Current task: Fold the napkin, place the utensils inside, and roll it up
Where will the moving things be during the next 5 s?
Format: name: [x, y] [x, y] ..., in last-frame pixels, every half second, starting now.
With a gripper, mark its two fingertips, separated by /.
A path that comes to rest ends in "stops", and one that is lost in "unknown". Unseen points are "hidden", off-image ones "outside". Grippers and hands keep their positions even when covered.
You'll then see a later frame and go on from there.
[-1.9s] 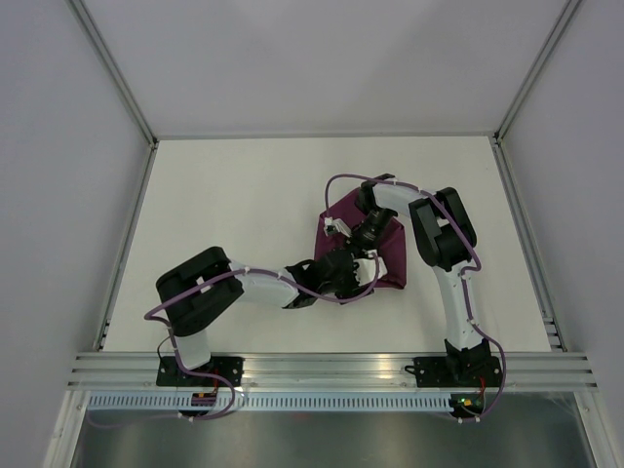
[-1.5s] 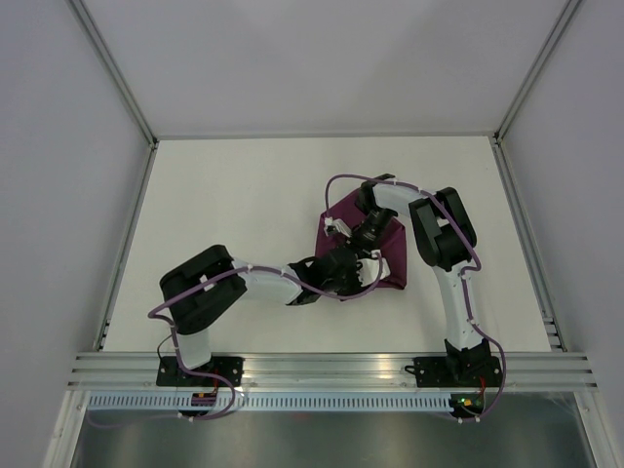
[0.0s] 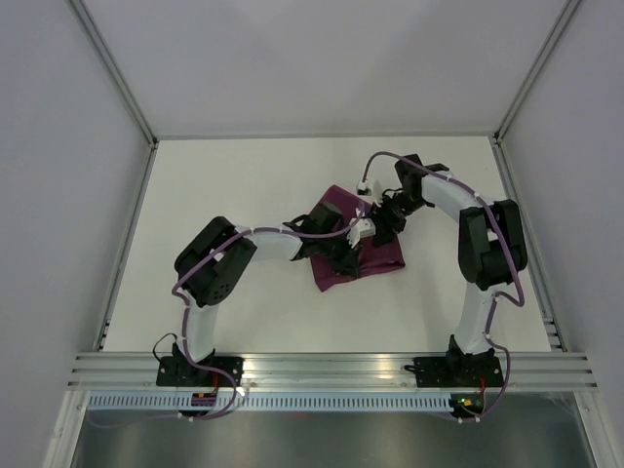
purple cloth napkin: [351, 241] [349, 240] [346, 239] [346, 239] [344, 240] [342, 241] [342, 243] [345, 247] [351, 253] [358, 256] [359, 256]
robot's left gripper: [359, 273]/[359, 274] [356, 273]/[356, 273] [354, 273]/[355, 273] [353, 274]/[354, 274] [353, 275]/[353, 275] [351, 275]/[351, 274] [346, 269]/[350, 270] [315, 233]/[324, 235] [303, 219]/[315, 224] [336, 253]/[348, 268] [353, 281]/[360, 299]
robot's right gripper: [374, 245]/[378, 234] [383, 251]/[390, 236] [382, 249]/[388, 231] [367, 285]/[367, 261] [360, 280]/[358, 259] [357, 276]/[355, 267] [355, 276]/[353, 271] [355, 278]/[353, 274] [361, 287]/[360, 285] [364, 292]/[364, 291] [365, 292]/[364, 291]

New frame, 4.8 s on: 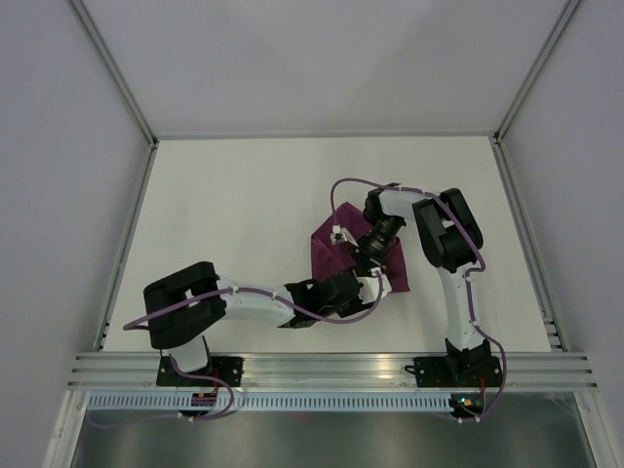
purple cloth napkin: [358, 256] [360, 256] [362, 255] [362, 254] [367, 252] [366, 252] [365, 252] [365, 253] [365, 252] [367, 251] [372, 254]
robot's left gripper: [351, 279]/[359, 296] [360, 279]/[366, 296] [366, 288]/[367, 292] [367, 287]/[368, 290] [370, 285]/[371, 288] [370, 284]/[371, 286] [370, 286]/[372, 287] [369, 288]/[370, 289] [361, 283]/[366, 285] [334, 243]/[343, 246] [340, 239]/[350, 250]
robot's right gripper: [365, 292]/[364, 291] [364, 291]/[364, 291] [367, 291]/[367, 290] [368, 279]/[368, 272] [377, 240]/[382, 231] [389, 263]/[393, 249] [379, 295]/[379, 278] [373, 292]/[373, 282] [369, 286]/[369, 284] [372, 284]/[372, 283] [376, 286]/[376, 285]

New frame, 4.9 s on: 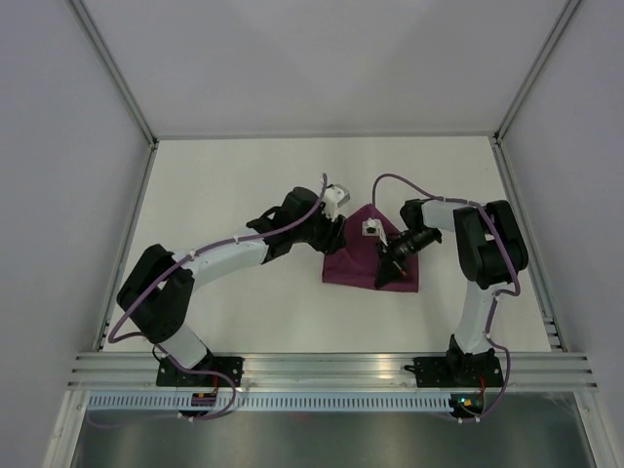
purple cloth napkin: [371, 254] [373, 255] [375, 257] [376, 257] [382, 258] [386, 259] [376, 265] [373, 264] stops
robot's left gripper: [334, 235]/[345, 244] [363, 275]/[368, 292] [368, 275]/[372, 292] [373, 285]/[374, 288] [376, 283]/[376, 286] [386, 285]/[386, 288] [372, 291]/[373, 292] stops
robot's right gripper: [376, 285]/[376, 285] [378, 289]/[378, 289] [378, 289]/[378, 289] [379, 289]/[379, 289] [381, 269]/[384, 260] [391, 247]/[398, 234] [400, 243]/[410, 232] [411, 228]/[422, 217] [401, 287]/[404, 268] [381, 308]/[380, 285] [374, 299]/[375, 283]

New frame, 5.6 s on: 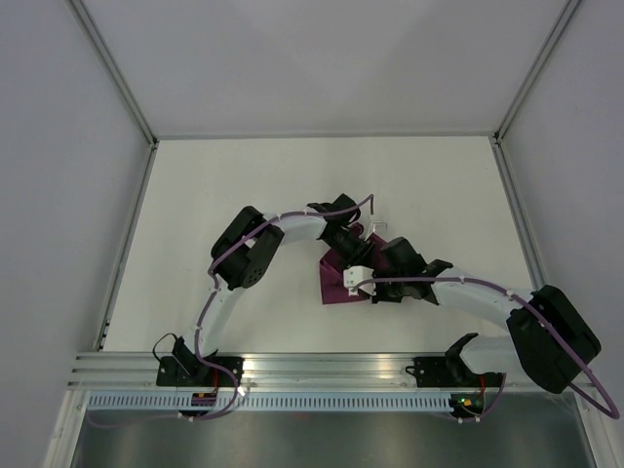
robot's left gripper: [366, 286]/[370, 288] [339, 237]/[346, 240] [311, 221]/[322, 226] [349, 258]/[358, 272] [369, 288]/[374, 304] [373, 296]/[375, 304] [380, 296]/[381, 301] [379, 289]/[380, 293] [376, 285]/[377, 287] stops
robot's right gripper: [373, 296]/[373, 291] [372, 293]/[371, 290] [373, 294]/[373, 292] [377, 302]/[377, 300] [378, 302]/[378, 301] [378, 302]/[378, 301] [383, 300]/[383, 295] [388, 250]/[392, 240] [408, 257]/[414, 241] [383, 296]/[385, 272] [376, 285]/[376, 280]

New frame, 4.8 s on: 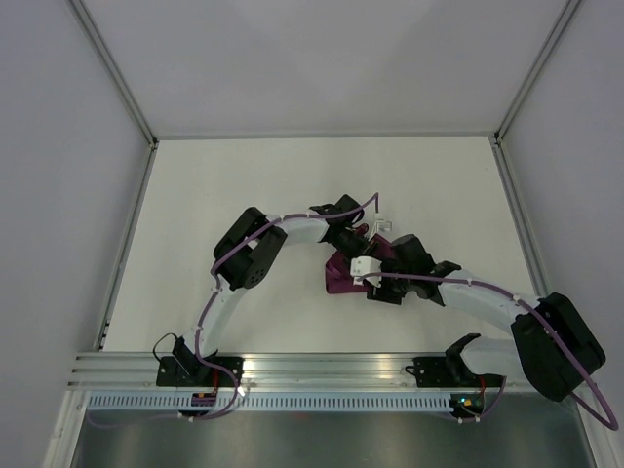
robot's left gripper: [373, 286]/[374, 287] [370, 283]/[373, 285] [353, 244]/[360, 247] [322, 229]/[333, 234] [358, 258]/[367, 272] [366, 270]/[372, 285] [371, 276]/[373, 280] [375, 275]/[376, 280] [375, 273]/[376, 278] [372, 270]/[373, 273] [366, 278]/[367, 280]
robot's right gripper: [378, 295]/[379, 273] [375, 286]/[375, 281] [374, 282]/[374, 279] [375, 280]/[375, 278] [374, 278]/[374, 277] [375, 280]/[375, 279] [375, 279]/[375, 279] [376, 275]/[378, 270] [390, 227]/[397, 218] [403, 257]/[410, 242] [378, 283]/[381, 263]

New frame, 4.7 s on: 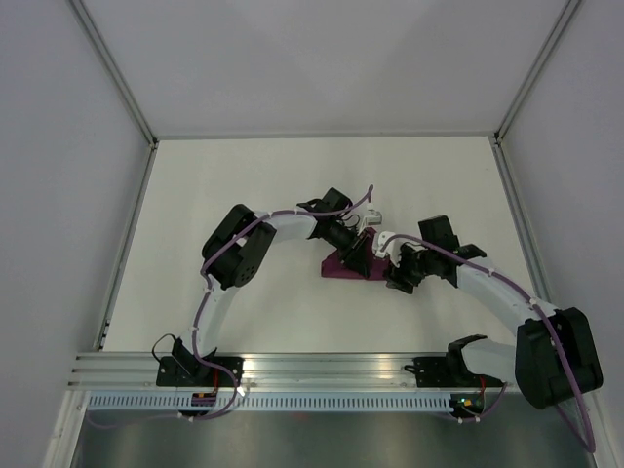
robot's left gripper: [368, 274]/[368, 276] [366, 280]/[367, 281] [365, 281]/[366, 282] [355, 261]/[360, 265] [334, 225]/[341, 229] [349, 248]/[358, 260] [363, 263]/[369, 283] [369, 265]/[373, 282] [375, 273]/[375, 274] stops
robot's right gripper: [386, 284]/[390, 265] [372, 291]/[374, 273] [370, 283]/[371, 278] [370, 280]/[370, 277] [371, 278]/[371, 276] [372, 276]/[372, 274] [372, 275]/[372, 274] [372, 275]/[372, 274] [376, 275]/[377, 272] [384, 254]/[387, 244] [401, 262]/[406, 244]

